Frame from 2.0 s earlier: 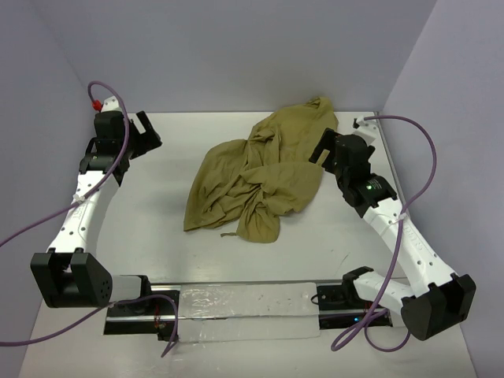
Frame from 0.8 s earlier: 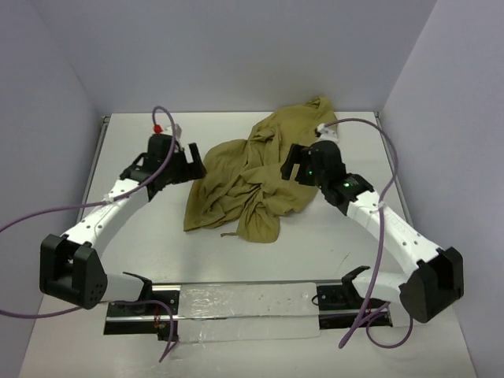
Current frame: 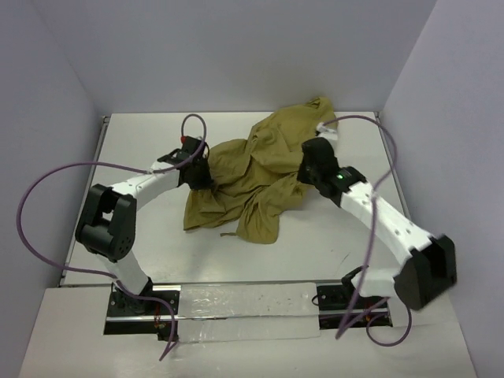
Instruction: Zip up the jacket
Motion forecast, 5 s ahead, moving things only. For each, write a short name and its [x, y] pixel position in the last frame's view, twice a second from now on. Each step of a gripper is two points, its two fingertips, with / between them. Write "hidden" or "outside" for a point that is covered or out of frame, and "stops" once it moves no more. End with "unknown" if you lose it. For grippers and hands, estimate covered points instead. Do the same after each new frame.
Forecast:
olive green jacket: [263, 169] [269, 174] [267, 174] [265, 173] [266, 173] [268, 172] [267, 172] [268, 171] [278, 168] stops
robot's left gripper: [210, 187]/[210, 187] [205, 155]/[205, 155] [197, 152]/[197, 152] [189, 149]/[189, 149] [188, 149]/[188, 149] [191, 143]/[191, 143] [193, 144]/[193, 144] [193, 148]/[193, 148] [217, 152]/[217, 152] stops
robot's right gripper: [303, 172]/[303, 172] [324, 186]/[340, 193] [279, 158]/[301, 160] [265, 182]/[282, 180] [305, 158]/[305, 158] [312, 132]/[331, 141] [279, 188]/[301, 192] [281, 207]/[281, 207] [322, 188]/[330, 191] [284, 197]/[301, 197] [273, 241]/[285, 236]

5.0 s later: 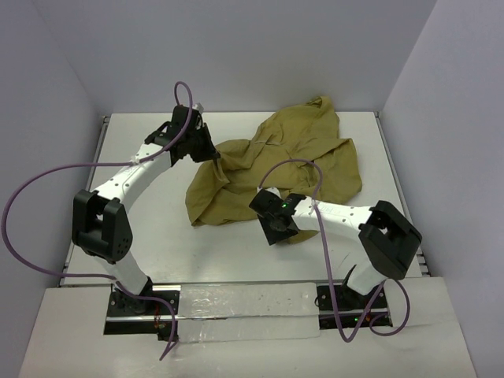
robot's left gripper: [219, 156]/[219, 156] [219, 160]/[219, 160] [219, 161]/[219, 161] [219, 162]/[219, 162] [218, 162]/[218, 162] [218, 161]/[218, 161] [227, 164]/[227, 164] [241, 163]/[263, 161] [211, 177]/[233, 172] [199, 208]/[217, 202] [204, 198]/[204, 198]
robot's right gripper: [274, 241]/[285, 236] [278, 238]/[288, 234] [280, 233]/[291, 230] [287, 239]/[289, 238] [271, 186]/[271, 186] [267, 170]/[267, 170] [274, 168]/[274, 168] [291, 181]/[291, 181] [293, 185]/[293, 185] [295, 198]/[310, 203] [247, 158]/[267, 157]

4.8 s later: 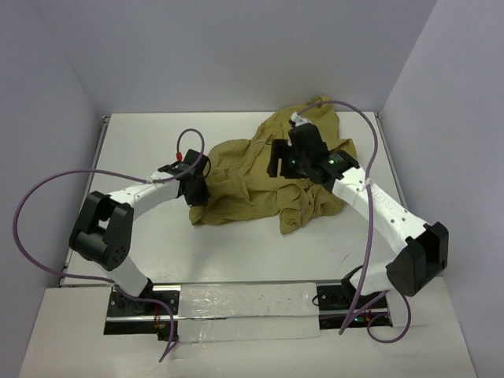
robot's left gripper: [206, 203]/[206, 203] [203, 196]/[203, 196] [202, 199]/[202, 199] [202, 201]/[202, 201] [207, 198]/[207, 198] [204, 204]/[204, 204] [204, 204]/[204, 204] [203, 202]/[203, 202] [194, 186]/[217, 180] [199, 190]/[221, 183] [201, 190]/[223, 183]
robot's right gripper: [269, 170]/[289, 171] [232, 158]/[252, 157] [213, 175]/[229, 172] [234, 186]/[235, 185] [256, 173]/[257, 173] [265, 187]/[276, 189] [244, 198]/[258, 198] [255, 197]/[255, 197] [247, 168]/[247, 168] [253, 166]/[268, 169] [249, 213]/[262, 215]

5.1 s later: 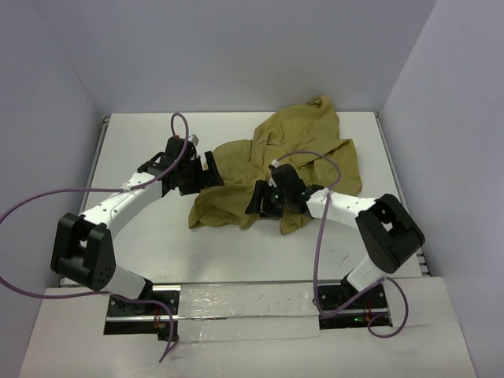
robot's left gripper: [201, 190]/[223, 183] [207, 190]/[225, 185] [226, 209]/[240, 211] [235, 214]/[251, 219] [237, 216]/[251, 222] [244, 220]/[245, 220] [242, 188]/[242, 188] [249, 173]/[249, 173] stops
robot's right gripper: [246, 212]/[259, 215] [247, 215]/[248, 215] [249, 207]/[265, 211] [296, 191]/[313, 198] [298, 193]/[315, 200] [298, 193]/[315, 200] [297, 195]/[315, 201] [297, 201]/[314, 208] [285, 196]/[297, 200] [255, 174]/[262, 178] [248, 177]/[254, 180]

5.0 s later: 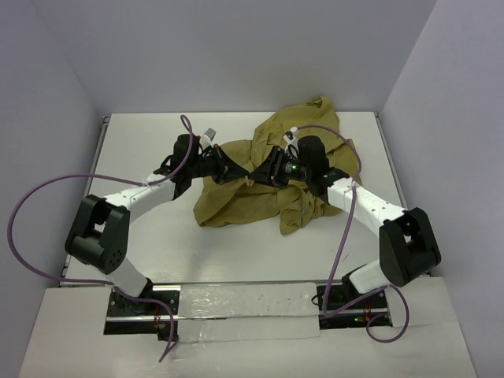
robot's left gripper: [249, 172]/[249, 172] [248, 173]/[248, 173] [233, 176]/[246, 164] [236, 185]/[243, 175] [248, 187]/[254, 176] [253, 186]/[258, 177] [254, 183]/[257, 177] [255, 181]/[257, 178] stops
robot's right gripper: [248, 176]/[254, 180] [250, 179]/[250, 179] [254, 179]/[254, 179] [261, 180]/[261, 180] [261, 180]/[261, 180] [260, 180]/[260, 180] [258, 179]/[258, 179] [258, 178]/[258, 178] [257, 177]/[257, 177] [257, 176]/[257, 176] [254, 172]/[263, 180]

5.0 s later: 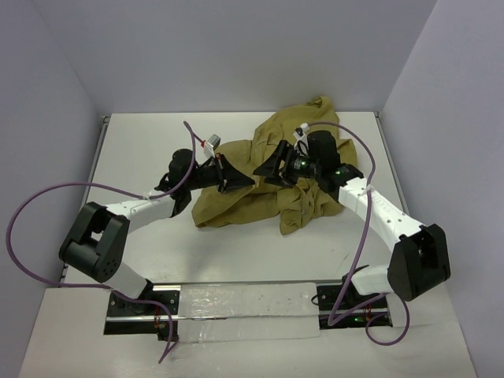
robot's right gripper: [255, 172]/[265, 179] [287, 192]/[300, 196] [304, 204]/[313, 206] [302, 203]/[312, 207] [293, 201]/[307, 205] [293, 206]/[310, 212] [287, 202]/[304, 207] [286, 203]/[300, 205] [287, 204]/[303, 207] [284, 202]/[301, 205] [281, 206]/[296, 207]

